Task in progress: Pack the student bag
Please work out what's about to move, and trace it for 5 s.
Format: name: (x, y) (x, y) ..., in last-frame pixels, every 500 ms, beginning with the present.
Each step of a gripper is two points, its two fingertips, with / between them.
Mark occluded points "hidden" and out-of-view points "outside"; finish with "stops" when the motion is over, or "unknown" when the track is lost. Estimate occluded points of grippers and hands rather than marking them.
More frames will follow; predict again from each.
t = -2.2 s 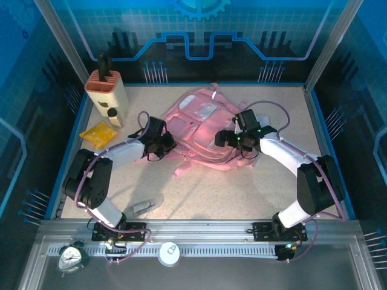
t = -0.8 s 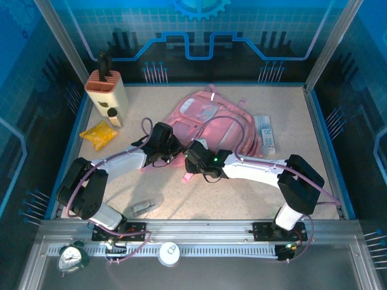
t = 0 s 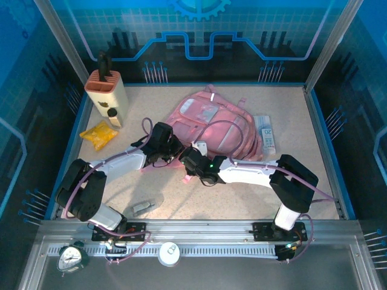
robot's left gripper: (183, 149)/(183, 149) (184, 149)/(184, 149) (182, 150)/(183, 150) (172, 146)/(172, 146) (178, 149)/(178, 149) (183, 148)/(183, 148) stops
robot's right gripper: (191, 163)/(197, 163) (194, 161)/(198, 160) (201, 163)/(201, 163) (227, 168)/(227, 168) (201, 170)/(209, 169) (200, 167)/(213, 166) (215, 165)/(222, 166) (206, 162)/(215, 161) (206, 165)/(213, 164) (212, 164)/(216, 164) (211, 165)/(214, 164)

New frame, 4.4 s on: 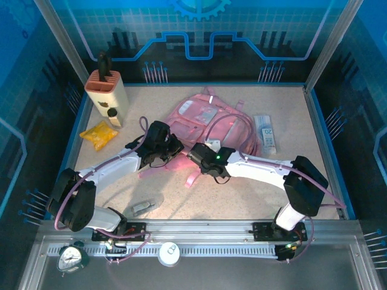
robot's left gripper: (183, 148)/(183, 148) (183, 148)/(183, 148) (183, 148)/(183, 148) (174, 142)/(174, 142) (171, 141)/(177, 136) (193, 162)/(199, 155) (193, 157)/(193, 157) (181, 143)/(181, 143) (169, 144)/(176, 138) (185, 162)/(190, 155) (180, 154)/(180, 154)
robot's right gripper: (210, 163)/(214, 163) (211, 164)/(214, 164) (212, 164)/(213, 164) (225, 170)/(225, 170) (218, 172)/(218, 172) (217, 172)/(218, 172) (221, 170)/(221, 170) (220, 168)/(220, 168) (202, 170)/(203, 170) (203, 171)/(204, 171) (207, 169)/(207, 169)

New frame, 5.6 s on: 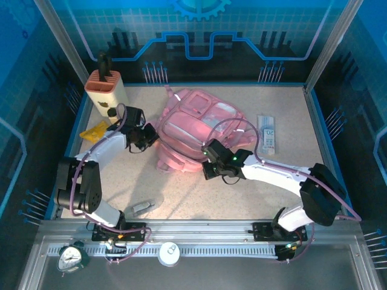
pink backpack: (200, 130) (199, 130) (199, 130) (198, 129) (196, 127) (196, 127) (196, 127) (194, 126) stops
robot's left gripper: (157, 139)/(157, 138) (163, 151)/(170, 143) (183, 166)/(190, 157) (177, 158)/(177, 158) (161, 154)/(162, 153) (160, 149)/(168, 143) (174, 146)/(185, 141) (178, 146)/(190, 142) (184, 150)/(200, 147) (197, 152)/(213, 150) (201, 150)/(214, 148)
robot's right gripper: (208, 168)/(208, 168) (204, 169)/(204, 169) (203, 169)/(203, 169) (211, 164)/(211, 164) (218, 157)/(219, 157) (215, 142)/(227, 144) (213, 138)/(226, 144) (216, 137)/(217, 138) (216, 135)/(216, 135) (217, 134)/(217, 135) (219, 133)/(219, 133)

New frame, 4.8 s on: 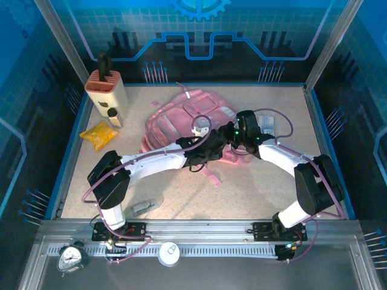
robot's left gripper: (201, 152)/(216, 150) (194, 146)/(209, 145) (195, 148)/(208, 147) (189, 144)/(198, 143) (195, 140)/(205, 142) (192, 138)/(205, 140) (190, 131)/(199, 133) (197, 135)/(204, 138) (196, 135)/(205, 140) (197, 141)/(204, 144) (196, 145)/(205, 147)

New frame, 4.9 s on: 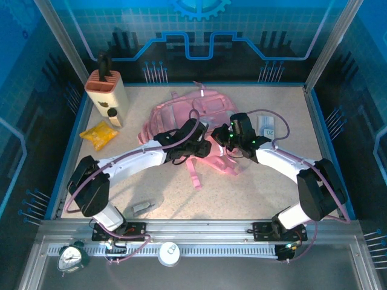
robot's left gripper: (199, 145)/(207, 147) (198, 144)/(207, 145) (200, 142)/(203, 142) (190, 144)/(191, 144) (188, 149)/(189, 149) (204, 141)/(212, 142) (203, 142)/(211, 142) (204, 139)/(204, 139) (198, 141)/(198, 141) (192, 146)/(192, 146) (191, 146)/(191, 146)
robot's right gripper: (212, 134)/(212, 135) (212, 134)/(212, 135) (213, 134)/(213, 134) (214, 133)/(214, 133) (217, 132)/(217, 132) (217, 131)/(217, 132) (216, 132)/(216, 132) (216, 131)/(216, 131) (214, 132)/(214, 132) (214, 130)/(216, 132) (204, 134)/(210, 142)

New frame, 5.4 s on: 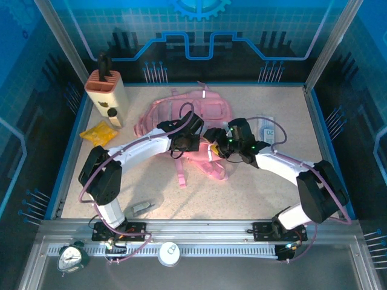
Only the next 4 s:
robot's left gripper: (191, 146)/(191, 146) (190, 146)/(191, 146) (189, 145)/(189, 145) (192, 146)/(193, 147) (192, 148)/(193, 148) (175, 150)/(175, 150) (176, 148)/(176, 148) stops
robot's right gripper: (204, 137)/(211, 147) (202, 140)/(205, 144) (214, 135)/(214, 136) (215, 136)/(215, 136) (215, 137)/(215, 137) (225, 125)/(225, 125) (205, 135)/(212, 141) (196, 142)/(205, 150) (202, 144)/(202, 144)

